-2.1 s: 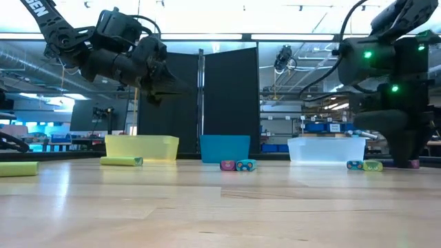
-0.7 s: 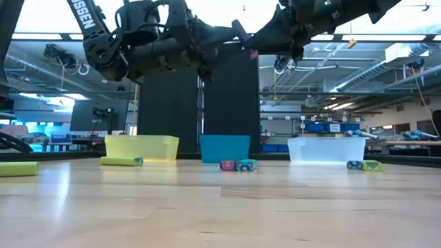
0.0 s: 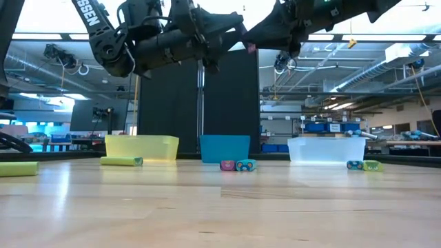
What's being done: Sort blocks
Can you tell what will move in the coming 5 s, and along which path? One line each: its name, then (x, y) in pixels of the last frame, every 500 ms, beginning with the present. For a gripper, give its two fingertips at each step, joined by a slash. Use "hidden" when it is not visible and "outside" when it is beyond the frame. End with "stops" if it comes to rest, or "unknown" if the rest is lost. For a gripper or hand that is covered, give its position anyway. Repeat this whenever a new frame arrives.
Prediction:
purple block: (245, 34) (244, 31) (219, 39) (169, 80) (139, 110) hidden hidden hidden hidden hidden hidden
robot's left gripper: (245, 31)/(242, 18) (246, 24)/(244, 16) (230, 25)/(229, 20) (163, 76)/(165, 74) (136, 123)/(141, 123) (135, 144)/(140, 144) (136, 150)/(141, 150) (135, 148)/(143, 149) (160, 123)/(167, 122) (185, 115)/(189, 114) (199, 102)/(200, 100)
robot's right gripper: (246, 40)/(247, 45) (246, 39)/(248, 45) (252, 57)/(256, 63) (261, 73)/(261, 74) (263, 79)/(264, 79) (266, 83)/(266, 83) (266, 83)/(267, 83) (268, 87)/(268, 88) (270, 92)/(271, 93) (285, 110)/(286, 110) (296, 106)/(296, 109)

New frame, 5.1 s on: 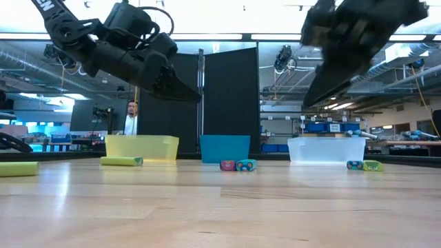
teal block: hidden hidden hidden hidden hidden hidden hidden (329, 63) (307, 90) (303, 126) hidden
robot's left gripper: (200, 100)/(200, 98) (202, 92)/(200, 90) stops
robot's right gripper: (309, 100)/(307, 105) (433, 77)/(417, 93) outside outside outside outside outside (348, 62)/(343, 71) (294, 92)/(300, 94) (296, 125)/(301, 126) (303, 145)/(308, 144)

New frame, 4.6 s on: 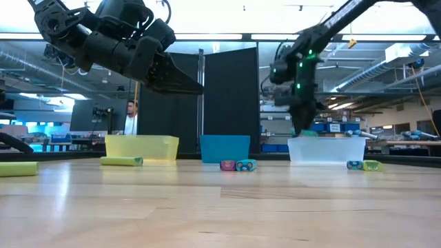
lime green block: (15, 169) (15, 169) (15, 169) (15, 169) (15, 169) (15, 169) (15, 169) (15, 169) (15, 169) (14, 169) (44, 160)
robot's left gripper: (202, 92)/(201, 89) (202, 92)/(201, 89) (202, 92)/(202, 88) (200, 96)/(200, 93) (193, 97)/(192, 97) (137, 91)/(136, 90) (52, 104)/(50, 102) (38, 139)/(26, 135) (20, 161)/(3, 159) (3, 175)/outside (24, 170)/(14, 169)
robot's right gripper: (298, 133)/(303, 133) (303, 146)/(308, 145) (305, 156)/(310, 156) (309, 148)/(315, 148) (307, 109)/(307, 109) (286, 99)/(286, 99) (273, 90)/(273, 90) stops

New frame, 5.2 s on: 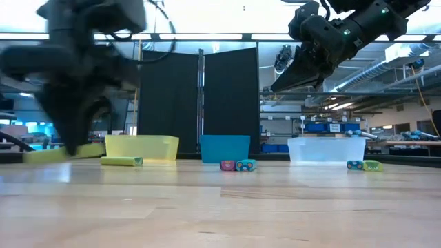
lime green block: (65, 154) (183, 106) (223, 118) (230, 137) (228, 135) (226, 127) (217, 132) hidden hidden hidden hidden
blue plastic bin: (225, 149) (225, 149) (224, 147) (221, 142) (218, 142) (223, 147) (223, 147) (225, 148) stops
robot's left gripper: (81, 154)/(75, 153) (188, 107)/(188, 105) (229, 120)/(230, 119) (233, 138)/(233, 139) (228, 137)/(229, 138) (227, 126)/(228, 127) (218, 129)/(218, 130) (219, 145)/(219, 146) (222, 151)/(221, 152) (221, 148)/(220, 152) (226, 130)/(227, 130)

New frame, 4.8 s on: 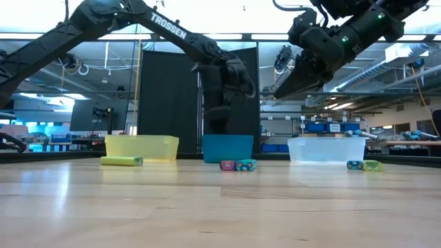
teal block: (246, 165) (246, 165) (246, 165) (246, 165) (246, 165) (246, 165) (251, 165) (263, 165) (276, 165) stops
robot's left gripper: (221, 140)/(222, 143) (224, 114)/(226, 114) (203, 87)/(203, 84) (195, 89)/(194, 86) (182, 105)/(181, 102) (177, 110)/(173, 107) (174, 114)/(170, 112) (170, 119)/(165, 117) stops
robot's right gripper: (276, 96)/(276, 97) (275, 95)/(275, 95) (256, 104)/(256, 105) (247, 136)/(247, 137) (246, 148)/(246, 148) (235, 145)/(234, 145) (234, 147)/(226, 144) (240, 163)/(230, 160) (234, 159)/(227, 156) (237, 163)/(225, 157) (240, 167)/(230, 164)

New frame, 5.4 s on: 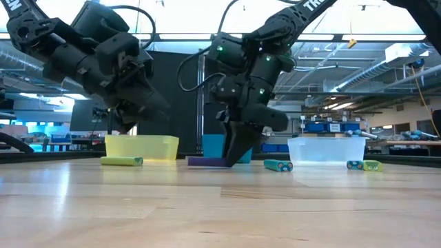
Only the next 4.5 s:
purple block: (209, 162) (209, 114) (219, 107) (213, 103) (212, 104) (191, 106) (170, 108) (158, 131) hidden hidden
robot's left gripper: (167, 120)/(168, 109) (178, 107)/(181, 94) (192, 96)/(191, 82) (211, 109)/(210, 93) (213, 106)/(212, 98) (210, 111)/(210, 108) (173, 107)/(174, 106) (158, 133)/(161, 132) (152, 151)/(155, 151) (155, 151)/(162, 150)
robot's right gripper: (230, 165)/(226, 163) (228, 120)/(227, 117) (240, 110)/(236, 107) (235, 107)/(232, 104) (234, 106)/(230, 103) (235, 102)/(232, 97) (240, 77)/(240, 73) (241, 92)/(241, 88) stops

